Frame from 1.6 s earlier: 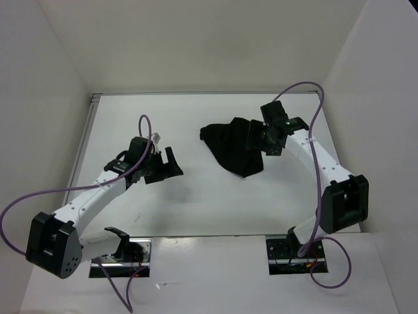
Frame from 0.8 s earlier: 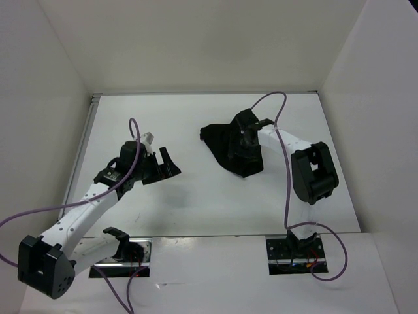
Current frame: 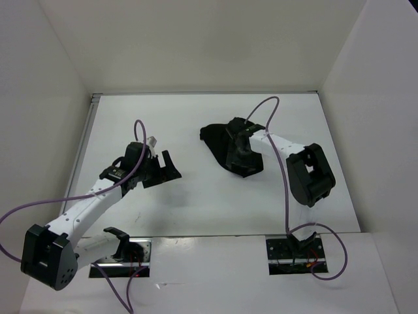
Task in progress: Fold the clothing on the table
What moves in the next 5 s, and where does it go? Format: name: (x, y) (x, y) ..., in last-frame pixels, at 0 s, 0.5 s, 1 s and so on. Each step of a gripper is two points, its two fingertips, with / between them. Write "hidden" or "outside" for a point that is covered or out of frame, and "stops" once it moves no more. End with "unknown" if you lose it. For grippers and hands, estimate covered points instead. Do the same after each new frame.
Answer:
black cloth garment: (234, 145) (228, 143) (226, 155) (229, 192) stops
robot's left gripper: (162, 181)/(180, 175) (162, 180)/(180, 175) (164, 182)/(182, 176) (165, 181)/(183, 175) (172, 185)/(182, 182) (190, 215)/(205, 216) (196, 216)/(210, 219) (198, 218)/(205, 219) (197, 218)/(203, 219) (200, 219)/(202, 220) (202, 219)/(202, 219)
robot's right gripper: (232, 168)/(247, 171) (235, 166)/(235, 166) (223, 114)/(223, 114) (255, 122)/(267, 127) (260, 141)/(273, 145) (260, 158)/(273, 162) (258, 164)/(271, 168) (259, 163)/(272, 167) (259, 163)/(272, 167) (255, 164)/(268, 168) (248, 173)/(260, 177)

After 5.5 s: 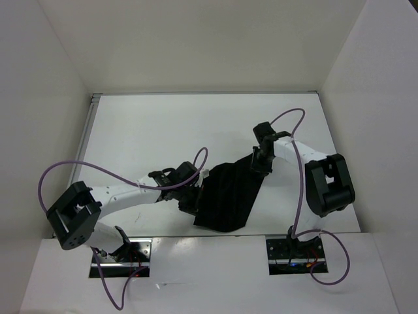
black cloth garment: (229, 192) (229, 192) (228, 193) (225, 192) (213, 181) (209, 183) (208, 184) (208, 184) (208, 184) (211, 172) (210, 173)
robot's left gripper: (202, 216)/(202, 216) (202, 216)/(202, 216) (202, 215)/(202, 215) (197, 208)/(197, 208) (182, 166)/(182, 166) (179, 185)/(179, 185) (179, 187)/(179, 187) (178, 187)/(178, 187) (178, 187)/(178, 187) (172, 172)/(172, 172) (148, 160)/(148, 160)
robot's right gripper: (252, 176)/(256, 177) (251, 178)/(253, 178) (248, 181)/(250, 181) (251, 168)/(251, 168) (261, 129)/(264, 129) (234, 175)/(244, 176) (224, 183)/(232, 183) (223, 184)/(229, 184) (225, 189)/(226, 189) (227, 154)/(227, 154) (250, 148)/(250, 148)

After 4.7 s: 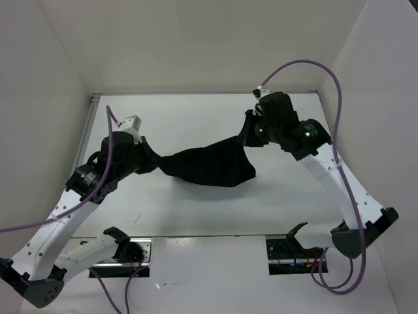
black cloth garment: (212, 164) (215, 178) (240, 189) (244, 193) (244, 194) (244, 193) (244, 193) (245, 193) (237, 181) (224, 152) (222, 162)
robot's left gripper: (162, 158)/(162, 158) (146, 161)/(146, 161) (146, 170)/(153, 168) (169, 176)/(186, 170) (192, 165)/(204, 161) (206, 169)/(215, 165) (211, 168)/(216, 166) (213, 171)/(215, 170) (212, 163)/(212, 163) (183, 123)/(183, 123) (167, 135)/(167, 135)
robot's right gripper: (237, 140)/(237, 140) (260, 147)/(260, 147) (262, 162)/(262, 162) (262, 173)/(262, 173) (261, 174)/(261, 174) (261, 173)/(261, 173) (261, 172)/(261, 172) (261, 171)/(261, 171) (263, 169)/(263, 169) (268, 132)/(268, 132) (273, 141)/(273, 141)

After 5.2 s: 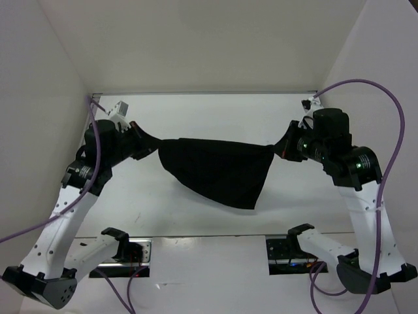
black cloth garment: (219, 168) (216, 167) (214, 110) (212, 157) (212, 157) (212, 157) (212, 157) (213, 156) (213, 161) (204, 180) (204, 181)
robot's left gripper: (163, 141)/(163, 141) (179, 136)/(179, 136) (168, 109)/(168, 109) (165, 183)/(179, 175) (180, 159)/(188, 154) (176, 180)/(186, 176) (177, 183)/(184, 181) (181, 182)/(181, 182) (183, 178)/(183, 178) (175, 200)/(182, 198) (196, 170)/(196, 170)
robot's right gripper: (272, 147)/(272, 147) (257, 134)/(257, 134) (260, 109)/(260, 109) (254, 174)/(263, 178) (244, 162)/(248, 164) (244, 158)/(249, 161) (245, 158)/(250, 161) (245, 158)/(250, 161) (245, 159)/(250, 161) (244, 160)/(249, 162) (233, 181)/(238, 183)

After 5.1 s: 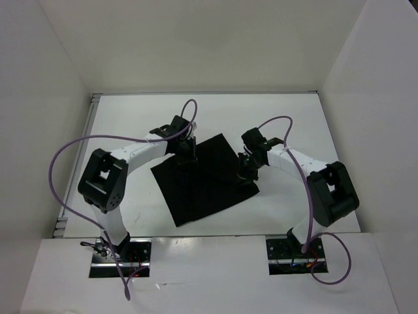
black cloth garment: (204, 181) (204, 181) (205, 182) (205, 183) (205, 183) (206, 183) (211, 180) (213, 173) stops
robot's left gripper: (198, 166)/(198, 166) (195, 164)/(195, 164) (190, 174)/(190, 174) (192, 180)/(192, 180) (191, 153)/(193, 152) (188, 163)/(188, 163) (189, 174)/(189, 174) (182, 161)/(182, 161) (171, 194)/(182, 191) (176, 210)/(186, 206) (190, 213)/(201, 209)
robot's right gripper: (234, 184)/(236, 185) (236, 185)/(236, 185) (238, 169)/(238, 169) (229, 136)/(229, 136) (238, 152)/(238, 152) (237, 182)/(237, 182) (229, 156)/(229, 156) (244, 151)/(250, 153) (253, 181)/(259, 182) (251, 185)/(258, 187) (251, 186)/(258, 188)

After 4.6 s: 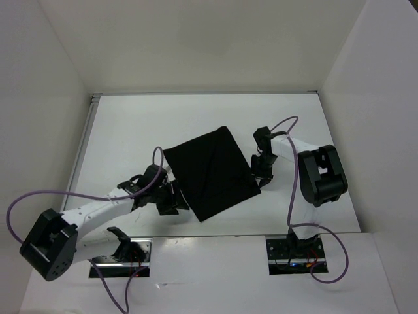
black cloth garment: (213, 173) (213, 173) (213, 173) (214, 172) (219, 168) (219, 167) (214, 159) (208, 98) (224, 161) (227, 173) (228, 175)
robot's left gripper: (179, 212)/(189, 208) (192, 212)/(202, 208) (204, 209)/(204, 209) (203, 209)/(203, 209) (199, 195)/(199, 195) (189, 185)/(189, 185) (187, 140)/(187, 140) (176, 107)/(177, 107) (178, 194)/(180, 193) (176, 193)/(184, 189) (184, 198)/(191, 195)
robot's right gripper: (251, 186)/(258, 187) (251, 186)/(258, 188) (251, 186)/(258, 188) (254, 184)/(261, 186) (255, 175)/(255, 175) (254, 163)/(254, 163) (247, 132)/(247, 132) (248, 95)/(248, 95) (249, 199)/(249, 199) (254, 193)/(259, 197) (254, 203)/(260, 209)

